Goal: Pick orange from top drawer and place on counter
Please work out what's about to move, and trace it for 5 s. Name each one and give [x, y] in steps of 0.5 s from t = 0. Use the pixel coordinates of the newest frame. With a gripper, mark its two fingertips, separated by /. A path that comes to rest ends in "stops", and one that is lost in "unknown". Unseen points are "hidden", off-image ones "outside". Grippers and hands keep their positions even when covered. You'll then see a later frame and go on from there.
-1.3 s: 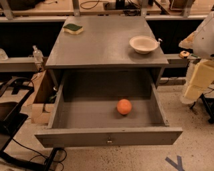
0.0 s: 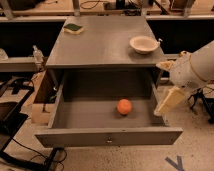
orange: [124, 107] [124, 107] [124, 107] [124, 107] [124, 107] [124, 107] [124, 107] [124, 107] [121, 102] [115, 95] [108, 79]
robot gripper: [156, 114]/[157, 65] [145, 112]/[150, 67] [140, 108]/[146, 66] [138, 110]/[143, 69] [134, 112]/[139, 74] [130, 115]/[135, 81] [127, 120]/[131, 88] [122, 117]/[125, 95] [117, 111]/[119, 94] [112, 104]/[112, 87] [104, 86]/[104, 71]

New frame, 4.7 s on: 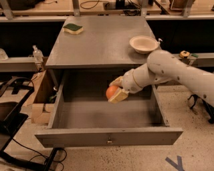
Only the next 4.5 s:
orange: [114, 93] [105, 72] [97, 51] [89, 37] [84, 35] [80, 42] [78, 44] stops
robot gripper: [110, 101]/[110, 85] [100, 79]/[102, 64] [91, 57]/[93, 43] [83, 41]/[86, 29] [76, 39]/[81, 28] [73, 46]/[79, 35] [72, 49]/[79, 37] [72, 49]/[79, 37] [71, 52]/[82, 36] [70, 56]/[86, 34]

